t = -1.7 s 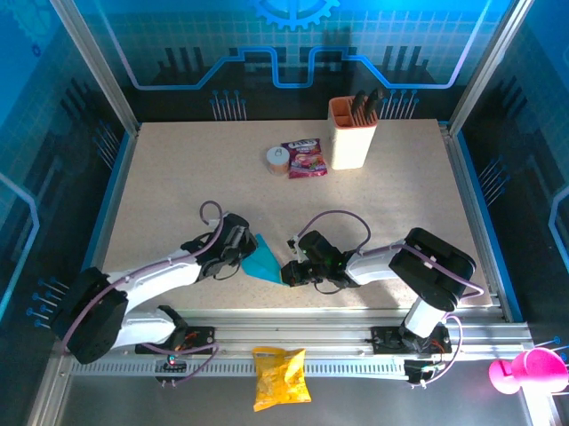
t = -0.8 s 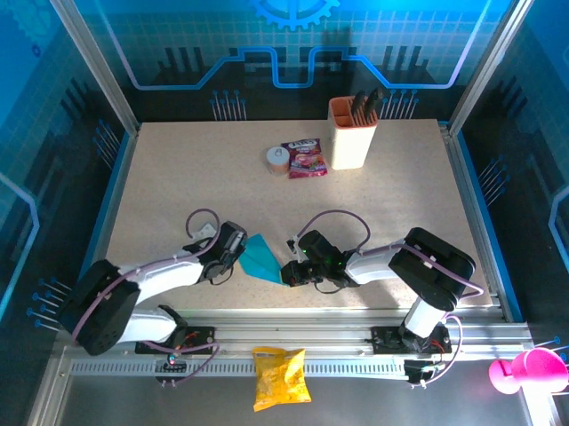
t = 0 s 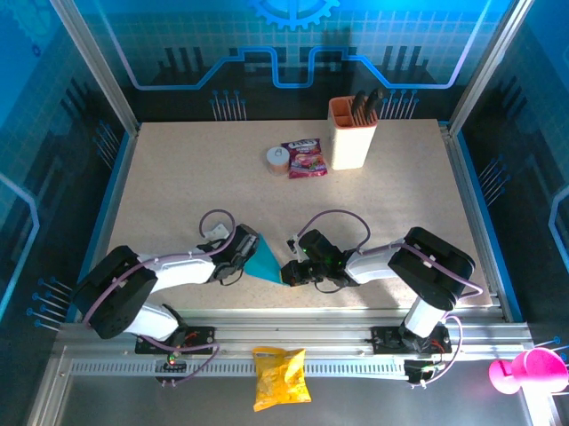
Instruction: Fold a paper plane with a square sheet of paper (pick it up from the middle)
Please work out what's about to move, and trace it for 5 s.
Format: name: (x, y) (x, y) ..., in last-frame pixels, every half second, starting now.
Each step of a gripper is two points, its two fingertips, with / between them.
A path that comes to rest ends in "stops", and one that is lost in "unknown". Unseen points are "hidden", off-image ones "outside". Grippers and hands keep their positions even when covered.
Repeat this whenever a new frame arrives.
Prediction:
robot's left gripper: (241, 249)/(241, 249) (231, 244)/(231, 243) (249, 235)/(249, 235) (264, 251)/(265, 250) (267, 250)/(267, 250) (266, 248)/(266, 248) (265, 246)/(265, 246) (258, 246)/(266, 241) (253, 250)/(255, 249) (260, 255)/(260, 255) (267, 264)/(267, 264)
robot's right gripper: (285, 281)/(286, 281) (285, 281)/(286, 281) (285, 281)/(285, 281) (285, 281)/(285, 281) (289, 287)/(289, 287) (292, 294)/(292, 294) (320, 304)/(321, 304) (314, 291)/(323, 291) (300, 289)/(303, 289) (276, 280)/(276, 280) (279, 280)/(279, 280)

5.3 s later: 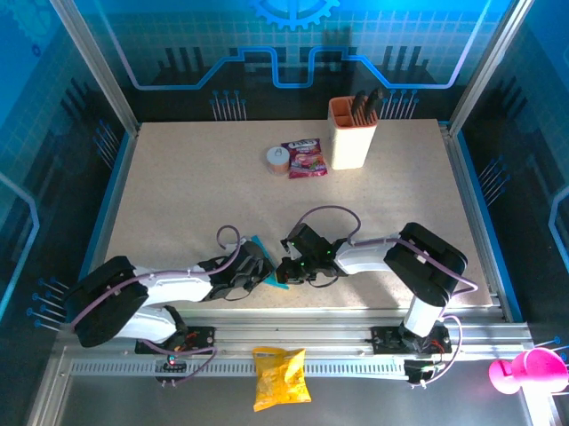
robot's left gripper: (270, 267)/(270, 267) (262, 267)/(263, 267) (232, 257)/(232, 256) (214, 244)/(214, 244) (249, 248)/(250, 248) (251, 254)/(251, 254) stops
robot's right gripper: (279, 280)/(279, 280) (278, 280)/(278, 280) (276, 280)/(276, 280) (275, 280)/(276, 280) (277, 278)/(277, 278) (292, 285)/(299, 285) (289, 287)/(296, 287) (283, 290)/(291, 290) (280, 286)/(287, 287) (276, 282)/(282, 283) (275, 280)/(277, 281)

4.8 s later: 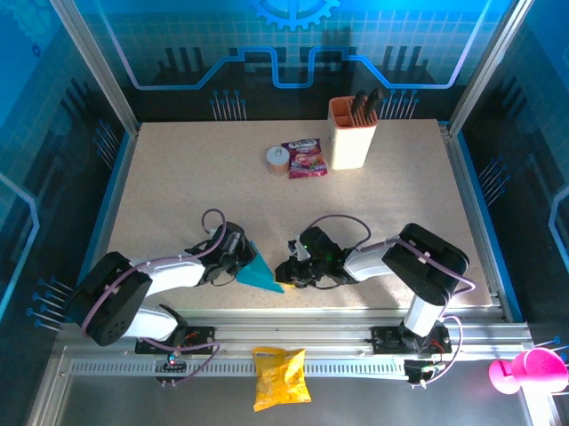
robot's right gripper: (274, 280)/(279, 282) (275, 278)/(276, 279) (279, 283)/(287, 284) (278, 289)/(286, 291) (275, 292)/(282, 293) (271, 288)/(279, 289) (263, 282)/(269, 284) (263, 281)/(271, 282) (268, 299)/(277, 299) (266, 299)/(274, 299) (260, 296)/(268, 296)

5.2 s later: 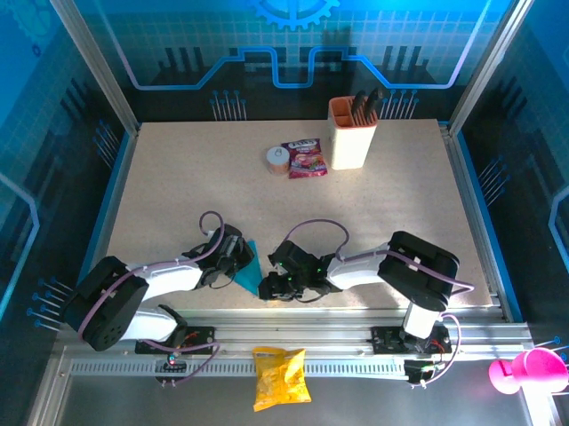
teal folded paper: (247, 269) (255, 256) (293, 205) (335, 213) (314, 240) (307, 246) (308, 247) (308, 247) (306, 248) (302, 248) (296, 250)
robot's left gripper: (250, 254)/(250, 254) (247, 251)/(248, 250) (220, 231)/(226, 224) (216, 244)/(223, 237) (216, 251)/(223, 244) (217, 250)/(225, 241) (280, 247)/(291, 242) (320, 253)/(328, 251) (313, 249)/(320, 246) (303, 254)/(309, 252) (295, 259)/(301, 259)
robot's right gripper: (260, 296)/(267, 297) (268, 289)/(268, 289) (302, 238)/(302, 238) (368, 241)/(368, 241) (325, 269)/(325, 269) (295, 265)/(310, 255) (339, 231)/(355, 232) (344, 237)/(358, 243) (343, 247)/(357, 253) (326, 249)/(340, 254) (313, 254)/(325, 260)

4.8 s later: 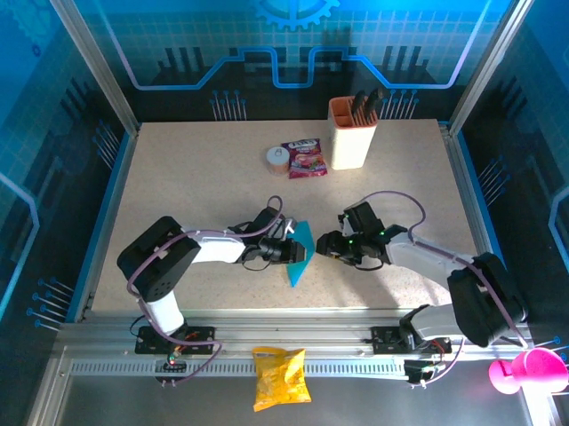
teal folded paper: (298, 249) (293, 251) (293, 252) (291, 252) (290, 252) (288, 251) (287, 255) (292, 258) (294, 258) stops
robot's left gripper: (298, 257)/(304, 257) (295, 259)/(300, 259) (294, 259)/(299, 259) (293, 259)/(298, 259) (292, 259)/(296, 259) (290, 259)/(295, 258) (285, 251)/(295, 254) (277, 274)/(289, 281) (289, 271)/(301, 281) (291, 273)/(302, 282) (293, 272)/(300, 277)
robot's right gripper: (318, 250)/(331, 256) (310, 257)/(320, 261) (310, 256)/(319, 261) (305, 248)/(314, 252) (301, 251)/(310, 255) (301, 252)/(303, 252) (300, 256)/(300, 256) (307, 262)/(307, 263) stops

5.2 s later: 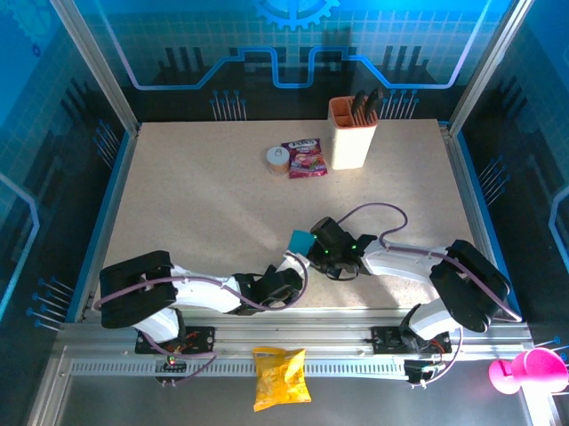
teal folded paper: (298, 258) (298, 257) (298, 258) (301, 258) (302, 257) (303, 256) (300, 257) (296, 257) (292, 255) (288, 253) (286, 252)
robot's left gripper: (293, 273)/(297, 276) (294, 274)/(294, 274) (290, 270)/(297, 276) (293, 270)/(296, 272) (296, 274)/(297, 274) (295, 277)/(296, 277) (291, 278)/(292, 278) (288, 276)/(288, 276) (284, 271)/(284, 272) (277, 268)/(277, 268) (278, 264)/(278, 264)
robot's right gripper: (311, 262)/(311, 262) (311, 262)/(311, 262) (311, 262)/(311, 262) (313, 262)/(313, 262) (309, 258)/(318, 264) (319, 230)/(326, 233) (295, 239)/(296, 239) (288, 246)/(288, 246) stops

